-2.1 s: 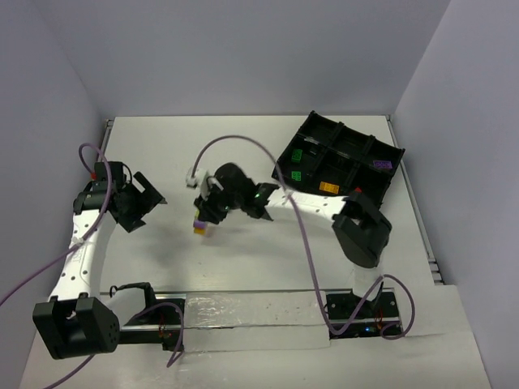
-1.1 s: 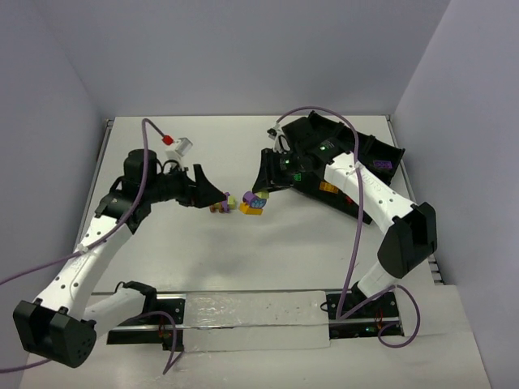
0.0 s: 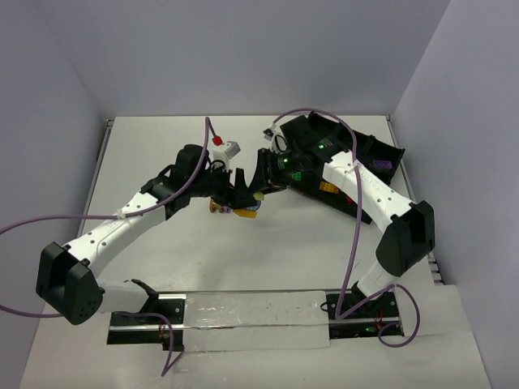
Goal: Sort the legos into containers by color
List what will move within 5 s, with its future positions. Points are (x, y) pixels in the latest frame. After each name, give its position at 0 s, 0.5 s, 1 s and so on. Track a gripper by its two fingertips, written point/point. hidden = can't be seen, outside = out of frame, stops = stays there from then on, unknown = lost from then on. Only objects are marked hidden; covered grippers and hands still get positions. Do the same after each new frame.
small lime brick: (258, 195) (261, 186) (286, 161) (334, 144) (347, 142) (352, 142) (352, 141) (352, 141) (351, 141) (350, 141) (349, 146)
orange brick: (245, 212) (247, 213) (246, 206) (239, 185) (225, 165) (220, 151) (216, 154) (214, 153) (212, 153) stops
rounded purple brick with blue pattern: (251, 203) (252, 203) (251, 196) (243, 176) (228, 157) (222, 143) (218, 145) (215, 144) (214, 144) stops
robot's left gripper: (243, 197)/(257, 202) (250, 197)/(256, 199) (247, 202)/(253, 204) (238, 167)/(245, 168) (221, 155)/(229, 153) (216, 141)/(225, 139) (212, 144)/(221, 141) (209, 145)/(218, 143) (208, 144)/(217, 142) stops
robot's right gripper: (249, 192)/(256, 193) (251, 188)/(257, 190) (272, 151)/(279, 155) (339, 143)/(346, 148) (348, 137)/(356, 142) (353, 135)/(360, 141) (354, 138)/(360, 143) (353, 138)/(359, 143) (353, 137)/(359, 142) (351, 137)/(358, 142) (348, 140)/(356, 147)

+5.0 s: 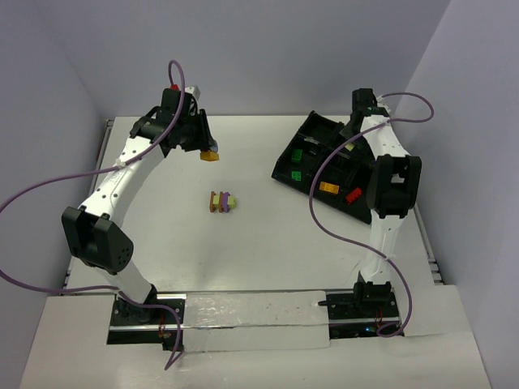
orange brick: (209, 156) (209, 158) (210, 158) (218, 158) (236, 156) (242, 145) (245, 135) stops
rounded purple brick with blue pattern: (211, 147) (211, 149) (212, 149) (220, 149) (238, 146) (244, 135) (246, 123) stops
robot's left gripper: (205, 146)/(214, 144) (205, 148)/(214, 147) (205, 148)/(214, 146) (215, 146)/(224, 144) (234, 145)/(242, 144) (241, 134)/(246, 131) (242, 125)/(245, 120) (242, 124)/(243, 120) stops
robot's right gripper: (347, 141)/(356, 147) (351, 135)/(361, 143) (365, 136)/(374, 144) (365, 150)/(375, 158) (332, 139)/(343, 146) (273, 147)/(282, 150) (262, 127)/(265, 131) (255, 126)/(259, 131) (253, 129)/(257, 135) (245, 134)/(246, 137) (245, 134)/(245, 137)

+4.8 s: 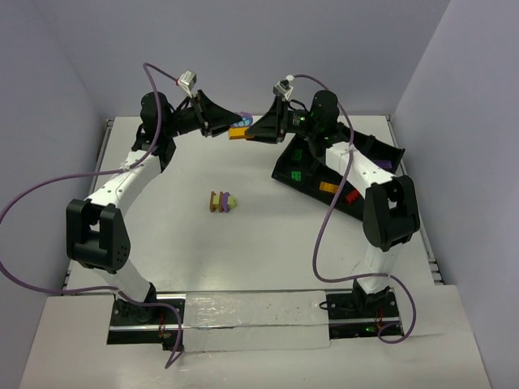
orange brick: (242, 133) (244, 140) (268, 157) (310, 160) (332, 174) stops
rounded purple brick with blue pattern: (242, 121) (240, 124) (235, 124) (225, 126) (221, 125) (231, 129) (243, 128) (246, 123) stops
robot's left gripper: (240, 121)/(241, 117) (239, 123)/(240, 119) (235, 124)/(237, 119) (217, 136)/(222, 132) (217, 124)/(223, 120) (227, 128)/(232, 124) (241, 128)/(244, 125) (245, 121)/(247, 118) stops
robot's right gripper: (245, 133)/(245, 137) (245, 139)/(246, 142) (265, 157)/(270, 159) (321, 145)/(329, 149) (331, 161)/(344, 167) (310, 149)/(324, 155) (254, 121)/(259, 125) (253, 123)/(256, 128) (251, 129)/(251, 132) stops

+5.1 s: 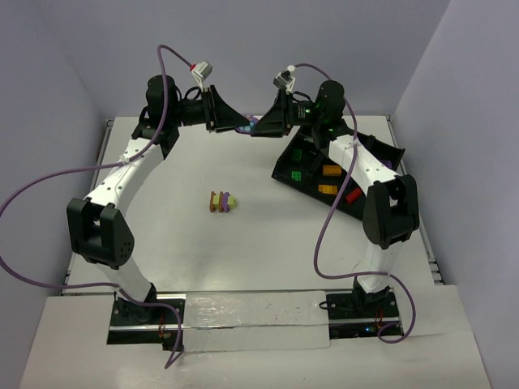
rounded purple brick with blue pattern: (247, 125) (249, 126) (287, 128) (332, 130) (350, 132) (355, 136) (361, 138) (366, 143) (370, 148) (374, 153) (377, 158)
robot's left gripper: (248, 124)/(249, 122) (249, 126)/(250, 123) (241, 127)/(248, 119) (204, 130)/(221, 118) (199, 139)/(218, 128) (198, 141)/(217, 130) stops
robot's right gripper: (250, 130)/(249, 133) (249, 130)/(248, 132) (250, 130)/(250, 133) (322, 127)/(329, 132) (348, 129)/(356, 134) (352, 134)/(359, 139) (357, 136)/(365, 141) (357, 136)/(365, 141) (368, 148)/(375, 153) (371, 150)/(379, 155) (376, 156)/(384, 161)

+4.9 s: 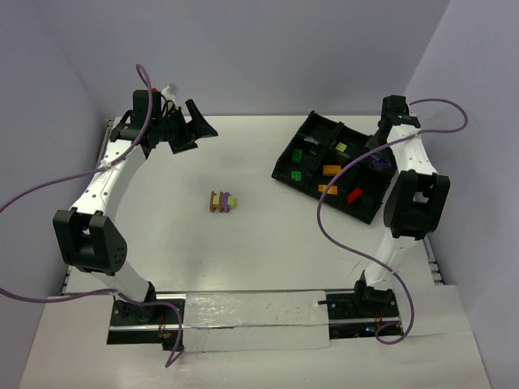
rounded purple brick with blue pattern: (376, 157) (378, 161) (382, 166) hidden hidden (381, 166) stops
robot's left gripper: (198, 144)/(216, 133) (196, 147)/(216, 135) (197, 148)/(217, 135) (197, 157)/(218, 145) (205, 178)/(227, 171) stops
robot's right gripper: (373, 154)/(381, 159) (378, 153)/(387, 160) (375, 149)/(381, 154) (323, 137)/(330, 140) (324, 128)/(334, 132) (350, 139)/(361, 144) stops

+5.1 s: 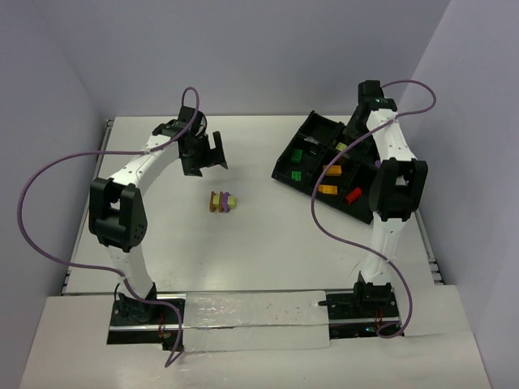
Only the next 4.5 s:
thin brown plate: (212, 202) (212, 202) (212, 202) (212, 202) (212, 202) (212, 202) (213, 198) (214, 186) (223, 161) (240, 145)
lime and purple brick stack: (225, 202) (225, 202) (225, 202) (225, 202) (225, 202) (225, 202) (229, 203) (237, 204) stops
robot's left gripper: (203, 175)/(227, 167) (204, 174)/(228, 167) (208, 180)/(229, 176) (208, 190)/(220, 187) (209, 193)/(218, 191) (211, 193)/(215, 191) (213, 192)/(213, 192) (213, 175)/(213, 175) (227, 146)/(227, 146) (237, 131)/(237, 131)
robot's right gripper: (350, 141)/(360, 146) (335, 139)/(346, 145) (316, 139)/(327, 144) (316, 139)/(327, 144) (316, 139)/(327, 144) (316, 140)/(327, 144) (316, 140)/(327, 144) (293, 145)/(304, 148) (262, 150)/(272, 151) (233, 148)/(252, 146)

